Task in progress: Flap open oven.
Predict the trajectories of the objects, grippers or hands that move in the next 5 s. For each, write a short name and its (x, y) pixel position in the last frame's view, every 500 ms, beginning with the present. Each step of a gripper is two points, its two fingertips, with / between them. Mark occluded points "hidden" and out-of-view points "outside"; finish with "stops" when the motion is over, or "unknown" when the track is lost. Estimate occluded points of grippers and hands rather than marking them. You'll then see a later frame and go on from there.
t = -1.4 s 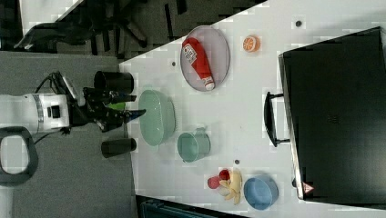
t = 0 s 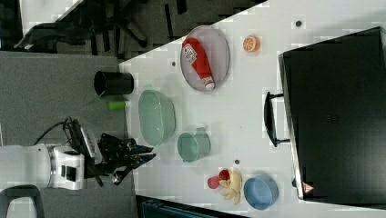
oven door with black handle: (288, 121) (288, 121) (288, 121) (288, 121) (288, 121) (288, 121) (286, 121) (278, 118) (273, 117) stops
black two-finger gripper: (156, 155)/(153, 149) (194, 143)/(190, 138) (232, 132)/(226, 128) (266, 130)/(259, 127) (280, 128)/(272, 127) (283, 123)/(278, 123) (279, 122)/(277, 122) (267, 120)/(264, 120) (259, 120)/(257, 121) (263, 125)/(260, 125) (263, 124)/(260, 124)

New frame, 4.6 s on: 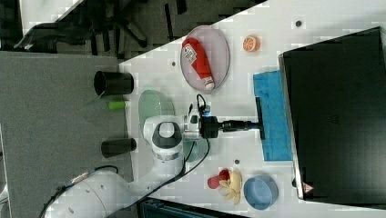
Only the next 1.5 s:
black two-finger gripper: (263, 126)/(261, 126) (263, 124)/(260, 124) (222, 124)/(219, 121) (165, 124)/(162, 120)

